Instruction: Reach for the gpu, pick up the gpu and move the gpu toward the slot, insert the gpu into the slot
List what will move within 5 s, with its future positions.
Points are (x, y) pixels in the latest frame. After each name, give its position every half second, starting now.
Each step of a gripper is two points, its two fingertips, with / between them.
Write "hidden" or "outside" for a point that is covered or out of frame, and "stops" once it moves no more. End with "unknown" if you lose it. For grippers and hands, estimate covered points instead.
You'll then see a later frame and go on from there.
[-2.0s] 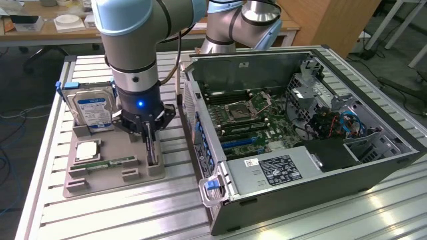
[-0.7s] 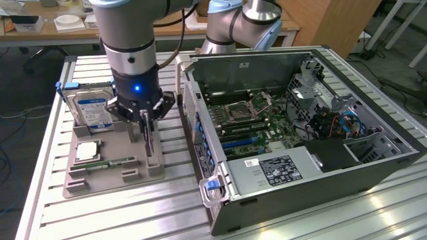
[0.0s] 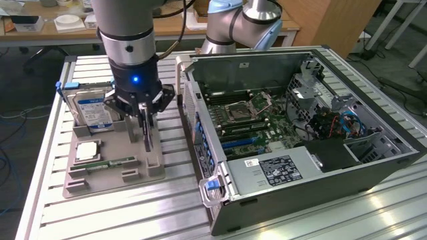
graphics card: (146, 123) (145, 119) (144, 113) (143, 107) (142, 99) (140, 91) (139, 82) (137, 73) (140, 72) (143, 71) (146, 70)
gripper: (150, 124)/(142, 125) (150, 120)/(142, 121) (149, 114)/(141, 115) (148, 108)/(139, 109) (147, 101)/(138, 102) (146, 94)/(137, 95) (144, 85)/(135, 86) (143, 78)/(134, 78) (143, 73)/(133, 74) (144, 73)/(135, 73) (151, 72)/(142, 73)

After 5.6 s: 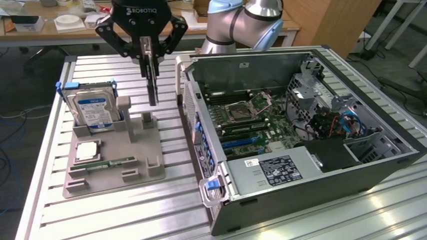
graphics card: (149, 68) (156, 68) (164, 68) (171, 68) (178, 68) (184, 68) (190, 67) (196, 67) (201, 68) (206, 68) (211, 68)
gripper: (155, 74)/(145, 75) (158, 74)/(148, 74) (164, 73)/(155, 74) (172, 73)/(163, 73) (180, 72)/(171, 73) (186, 72)/(177, 72) (191, 71)/(183, 72) (197, 71)/(188, 72) (202, 71)/(194, 71) (207, 70)/(199, 71) (212, 70)/(204, 71)

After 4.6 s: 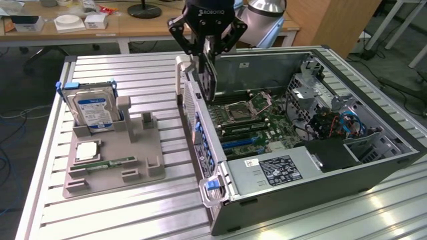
graphics card: (207, 68) (212, 68) (217, 68) (222, 68) (228, 68) (234, 68) (240, 68) (246, 69) (252, 69) (257, 69) (263, 69)
gripper: (208, 70)/(200, 71) (213, 70)/(204, 71) (217, 70)/(208, 71) (221, 70)/(213, 70) (226, 69)/(218, 70) (232, 69)/(224, 70) (237, 69)/(229, 69) (245, 68)/(237, 69) (251, 68)/(244, 68) (257, 67)/(249, 68) (262, 67)/(255, 67)

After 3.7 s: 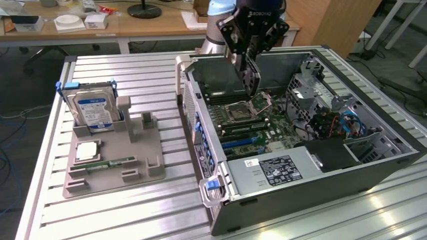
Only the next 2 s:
graphics card: (248, 69) (254, 69) (260, 69) (265, 70) (271, 70)
gripper: (247, 68)/(240, 69) (254, 67)/(246, 68) (259, 67)/(251, 68) (264, 67)/(257, 67) (269, 66)/(262, 67)

